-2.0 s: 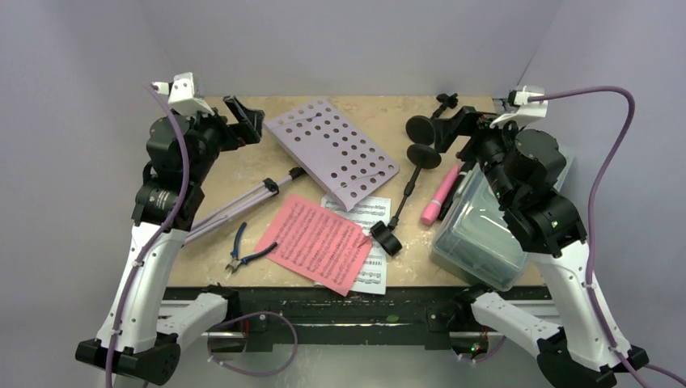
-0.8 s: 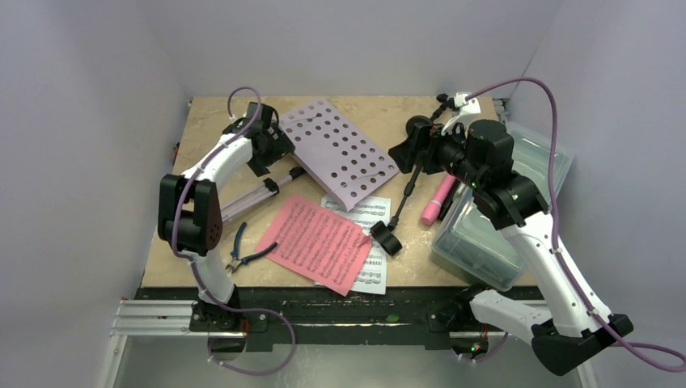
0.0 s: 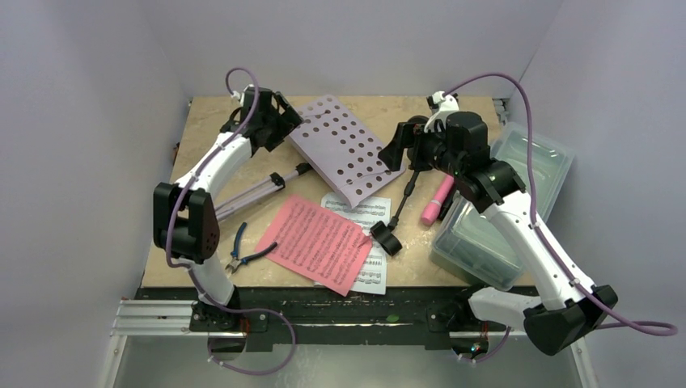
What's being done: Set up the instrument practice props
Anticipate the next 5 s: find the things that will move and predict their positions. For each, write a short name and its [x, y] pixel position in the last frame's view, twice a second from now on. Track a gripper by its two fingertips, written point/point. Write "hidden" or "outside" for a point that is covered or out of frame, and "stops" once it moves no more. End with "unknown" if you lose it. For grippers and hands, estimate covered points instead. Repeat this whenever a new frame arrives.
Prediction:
lilac perforated music stand: [318, 162] [318, 162] [318, 162] [315, 155] [315, 106] [318, 75] [320, 73] [320, 70] [316, 60] [307, 52] [309, 55]
robot's left gripper: [284, 138]/[303, 121] [297, 157]/[310, 145] [305, 157]/[314, 149] [306, 151]/[308, 148] [293, 97]/[295, 94] [291, 63]/[291, 60] [293, 62]/[292, 59] [293, 71]/[291, 57] [251, 103]/[270, 88] [261, 131]/[281, 122] [269, 99]/[275, 90]
robot's right gripper: [380, 153]/[409, 151] [379, 153]/[407, 152] [375, 154]/[402, 153] [369, 166]/[392, 168] [368, 157]/[385, 161] [372, 122]/[381, 126] [358, 93]/[364, 95] [346, 93]/[347, 93] [349, 73]/[349, 73] [351, 56]/[351, 56] [366, 42]/[366, 42]

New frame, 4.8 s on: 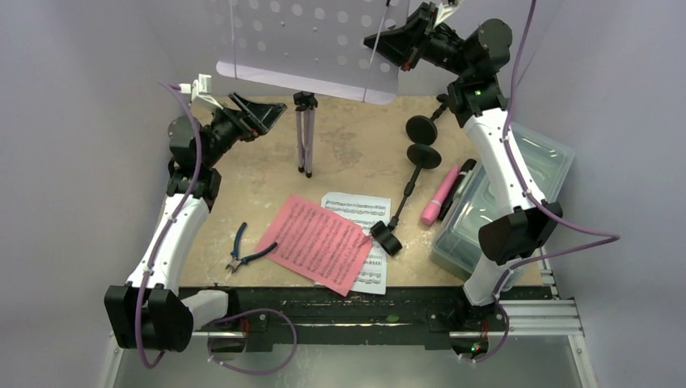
lilac perforated music stand: [309, 54] [308, 56] [308, 58] [308, 61] [308, 65] [314, 69] [323, 75] [320, 71] [332, 66] [360, 64] [373, 67]
robot's left gripper: [268, 111]/[283, 105] [279, 92]/[272, 79] [280, 79]/[280, 79] [280, 79]/[280, 79] [279, 84]/[279, 84] [282, 85]/[282, 85] [289, 84]/[289, 84] [287, 83]/[287, 83] [285, 85]/[283, 80] [281, 124]/[294, 113] [327, 143]/[341, 150]
robot's right gripper: [366, 38]/[366, 38] [368, 46]/[368, 46] [364, 58]/[370, 45] [419, 110]/[447, 101] [398, 146]/[421, 140] [341, 124]/[355, 112] [321, 104]/[329, 85] [303, 88]/[310, 80] [301, 81]/[303, 80] [334, 78]/[337, 76] [346, 86]/[348, 84]

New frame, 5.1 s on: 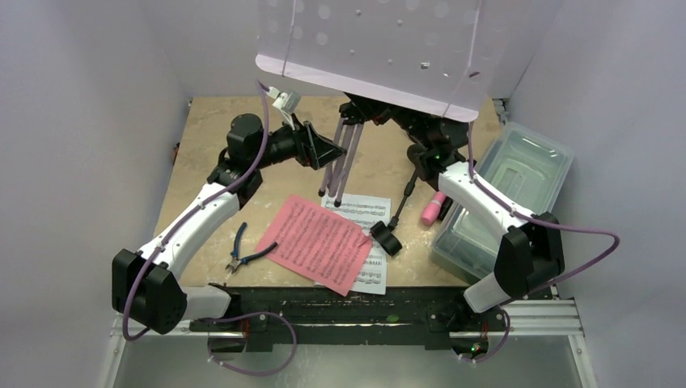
lilac perforated music stand: [375, 69] [388, 65] [400, 71] [409, 71] [376, 56] [336, 61] [327, 62] [312, 68] [309, 69] stops
robot's left gripper: [333, 142]/[345, 150] [345, 147]/[345, 148] [329, 143]/[330, 144] [321, 140]/[323, 142] [308, 127]/[312, 129] [308, 137]/[310, 138] [301, 147]/[304, 148] [292, 160]/[295, 160] [269, 173]/[285, 169] [284, 154]/[303, 151] [308, 147]/[312, 148]
robot's right gripper: [347, 85]/[349, 81] [353, 81]/[355, 77] [360, 81]/[362, 78] [374, 71]/[377, 68] [362, 30]/[363, 26] [324, 47]/[324, 41] [317, 55]/[318, 50] [303, 66]/[303, 61] [297, 70]/[297, 65] stops

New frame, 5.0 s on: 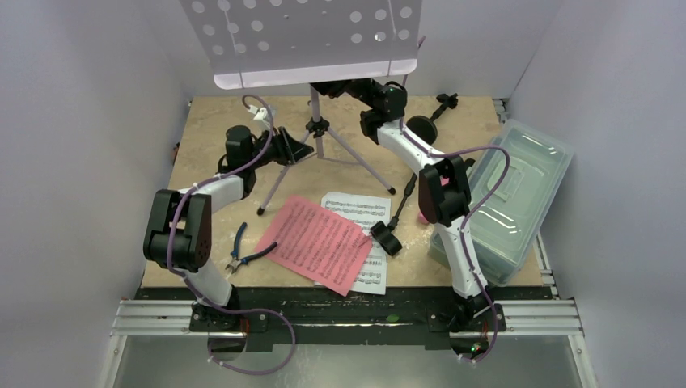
lilac perforated music stand: [307, 68] [297, 69] [286, 70] [265, 72] [266, 72] [268, 71] [269, 71] stops
robot's left gripper: [307, 147]/[312, 147] [303, 152]/[306, 152] [291, 154]/[294, 155] [282, 149]/[285, 150] [283, 148]/[287, 149] [285, 148]/[289, 148] [287, 148]/[291, 148] stops
robot's right gripper: [297, 69]/[297, 64] [289, 66]/[289, 61] [277, 71]/[278, 67] [303, 77]/[316, 61] [330, 126]/[349, 122] [310, 153]/[335, 144] [301, 162]/[316, 134] [291, 141]/[299, 121] [293, 131]/[299, 116] [294, 124]/[294, 124] [301, 123]/[301, 123]

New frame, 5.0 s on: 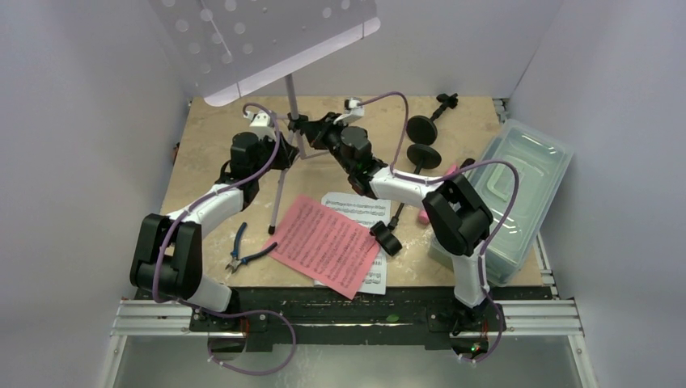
robot's right gripper: [301, 123]/[301, 123] [298, 125]/[298, 125] [300, 120]/[294, 146] [320, 149]/[346, 134] [319, 160]/[317, 139] [298, 135]/[299, 118] [292, 129]/[293, 121] [293, 123]/[293, 123] [304, 120]/[304, 120] [296, 110]/[296, 136] [317, 128]/[327, 149]

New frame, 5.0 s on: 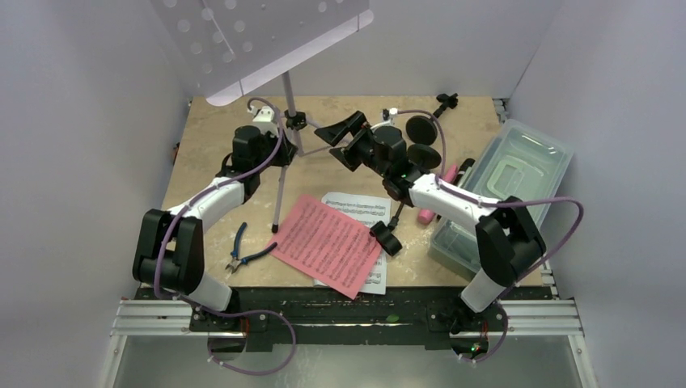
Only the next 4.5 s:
lilac perforated music stand: [272, 71] [271, 70] [269, 69] [269, 69] [269, 69] [273, 68] [283, 67] [294, 66] stops
robot's left gripper: [291, 147]/[295, 147] [288, 150]/[290, 150] [287, 150]/[289, 150] [287, 149]/[289, 150] [287, 149]/[289, 150] [284, 149]/[287, 150] [288, 150]/[290, 150] [297, 153]/[299, 154] [282, 165]/[296, 170] [266, 170]/[291, 174]
robot's right gripper: [318, 130]/[330, 149] [332, 162]/[355, 159] [325, 174]/[348, 164] [316, 127]/[330, 111] [313, 133]/[318, 125] [318, 130]/[318, 130] [327, 141]/[327, 140] [336, 150]/[336, 150] stops

